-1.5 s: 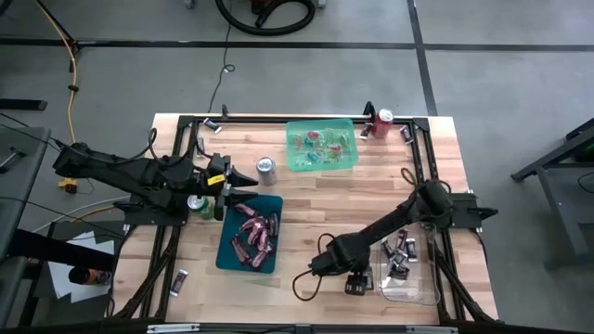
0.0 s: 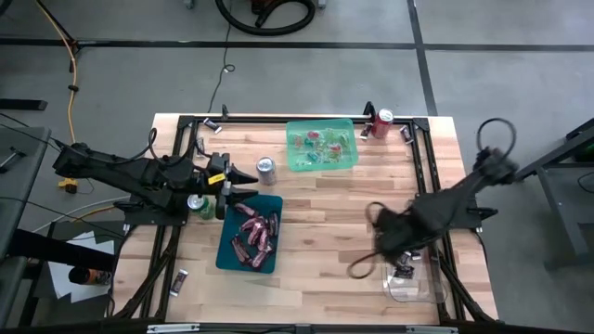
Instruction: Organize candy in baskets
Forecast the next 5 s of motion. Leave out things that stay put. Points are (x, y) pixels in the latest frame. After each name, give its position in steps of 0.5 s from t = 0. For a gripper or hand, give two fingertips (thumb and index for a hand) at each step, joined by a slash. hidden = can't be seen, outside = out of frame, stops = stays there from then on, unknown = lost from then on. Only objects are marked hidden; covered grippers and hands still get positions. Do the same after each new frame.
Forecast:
dark wrapped candy bar: (178, 282) (178, 282) (178, 282) (178, 282) hidden (178, 283) (178, 283) hidden (291, 205) (304, 204) (308, 197)
robot's left gripper: (258, 182)/(258, 192) (258, 177)/(258, 187) (260, 180)/(261, 189) (211, 258)/(216, 265) (172, 269)/(179, 276) (179, 273)/(186, 279) (180, 275)/(187, 280) (206, 290)/(206, 291) (279, 196)/(279, 196) (307, 199)/(307, 199) (306, 190)/(306, 191)
robot's right gripper: (398, 237)/(399, 237) (413, 249)/(415, 247) (385, 249)/(391, 236) (357, 235)/(364, 223) (354, 227)/(361, 215) (353, 226)/(360, 215) (353, 226)/(361, 215) (351, 233)/(357, 221) (318, 229)/(319, 215) (297, 218)/(302, 201) (307, 201)/(310, 195)

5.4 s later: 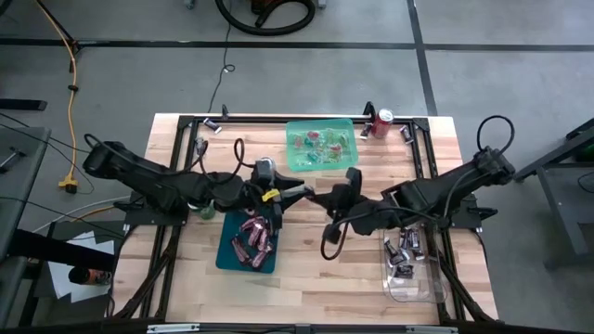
dark wrapped candy bar: (309, 193) hidden hidden hidden (429, 261) stops
dark wrapped candy bar: (200, 148) (200, 148) (200, 148) (200, 148) (200, 148) hidden hidden hidden (279, 146) (312, 199) (309, 204)
robot's left gripper: (305, 182)/(308, 191) (268, 172)/(273, 182) (268, 171)/(273, 180) (266, 163)/(272, 172) (209, 142)/(221, 142) (200, 154)/(210, 151) (197, 157)/(206, 154) (216, 150)/(216, 150) (273, 154)/(273, 154) (298, 201)/(298, 201) (296, 204)/(296, 204)
robot's right gripper: (313, 198)/(313, 197) (393, 234)/(393, 234) (420, 254)/(423, 252) (402, 246)/(413, 239) (388, 231)/(399, 224) (374, 203)/(386, 198) (373, 190)/(385, 185) (376, 190)/(387, 181) (370, 187)/(376, 173) (337, 203)/(334, 186) (314, 215)/(311, 199)

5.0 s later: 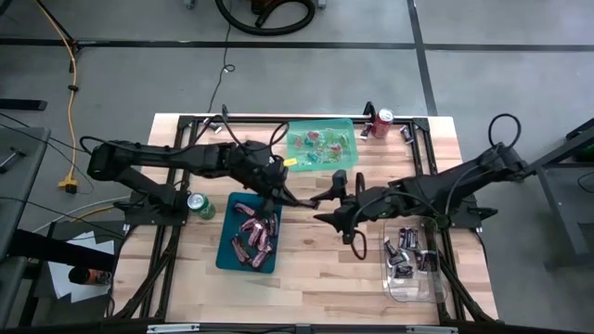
dark wrapped candy bar: (309, 204) (308, 203) (306, 198) hidden hidden (407, 255) stops
hand on the left: outside outside outside outside outside outside outside (211, 302)/(193, 310) (211, 297)/(193, 306) (243, 321)/(226, 312) (237, 328)/(221, 311)
robot's left gripper: (296, 204)/(296, 204) (296, 202)/(296, 203) (297, 195)/(296, 200) (276, 169)/(280, 178) (281, 178)/(284, 186) (281, 161)/(285, 168) (224, 116)/(234, 116) (212, 122)/(220, 116) (211, 125)/(217, 118) (220, 141)/(222, 132) (218, 141)/(222, 133)
robot's right gripper: (314, 215)/(311, 199) (312, 210)/(310, 201) (313, 198)/(313, 197) (375, 209)/(375, 209) (417, 238)/(418, 236) (409, 241)/(412, 230) (381, 205)/(390, 192) (375, 176)/(388, 169) stops

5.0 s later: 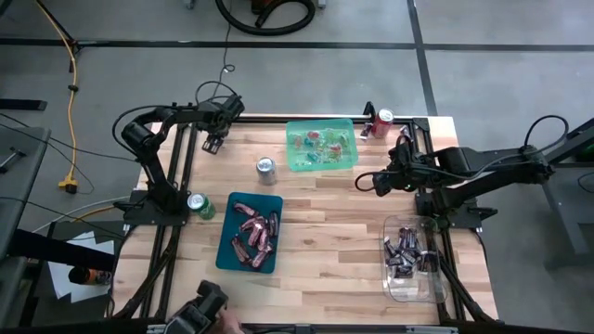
hand on the left: (237, 328)/(221, 311) (234, 327)/(217, 313) (237, 318)/(218, 302) (247, 332)/(234, 324) outside outside outside outside outside outside outside
robot's left gripper: (218, 141)/(222, 133) (223, 126)/(223, 126) (215, 123)/(215, 123) (224, 135)/(224, 135) (249, 151)/(249, 151) (240, 132)/(240, 132) (239, 148)/(243, 145) (236, 157)/(242, 152) (237, 163)/(243, 158) (249, 112)/(249, 112) (287, 175)/(287, 175)
robot's right gripper: (374, 175)/(387, 168) (374, 175)/(387, 168) (373, 175)/(386, 168) (373, 174)/(386, 168) (373, 174)/(386, 167) (373, 174)/(386, 166) (373, 173)/(386, 166) (373, 172)/(386, 165) (373, 172)/(386, 165) (364, 166)/(376, 157) (329, 197)/(327, 179)

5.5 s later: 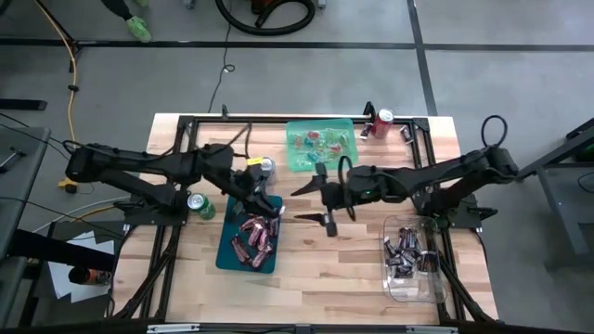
dark wrapped candy bar: (279, 214) (282, 215) (284, 215) (284, 214) (283, 216) (292, 212) (300, 208) (309, 204) (339, 219) (369, 233) (393, 245)
robot's left gripper: (278, 214)/(278, 214) (280, 217)/(280, 217) (283, 218)/(283, 218) (283, 218)/(283, 218) (282, 219)/(282, 219) (282, 219)/(282, 219) (284, 217)/(283, 217) (275, 184)/(271, 189) (265, 187)/(263, 193) (267, 182)/(265, 188) (268, 179)/(266, 185)
robot's right gripper: (296, 216)/(293, 196) (285, 220)/(281, 201) (288, 214)/(287, 211) (287, 211)/(286, 205) (290, 224)/(286, 209) (288, 222)/(285, 211) (286, 216)/(286, 214) (317, 200)/(317, 200) (399, 233)/(399, 233) (409, 233)/(410, 230) (385, 210)/(392, 198)

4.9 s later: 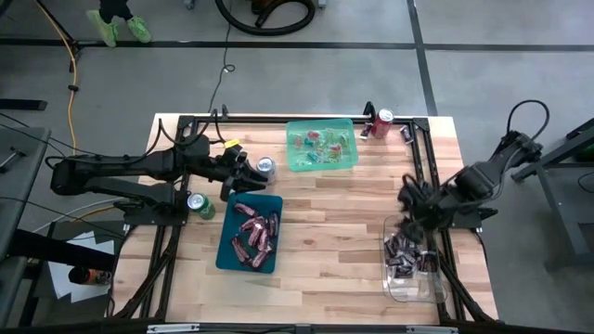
robot's right gripper: (397, 227)/(402, 214) (382, 151)/(397, 153) (364, 133)/(374, 140) (361, 132)/(370, 141) (366, 133)/(370, 137) (361, 134)/(365, 139) (362, 131)/(366, 136) (366, 137)/(367, 139) (362, 146)/(362, 146) (368, 131)/(368, 131) (362, 133)/(362, 133)

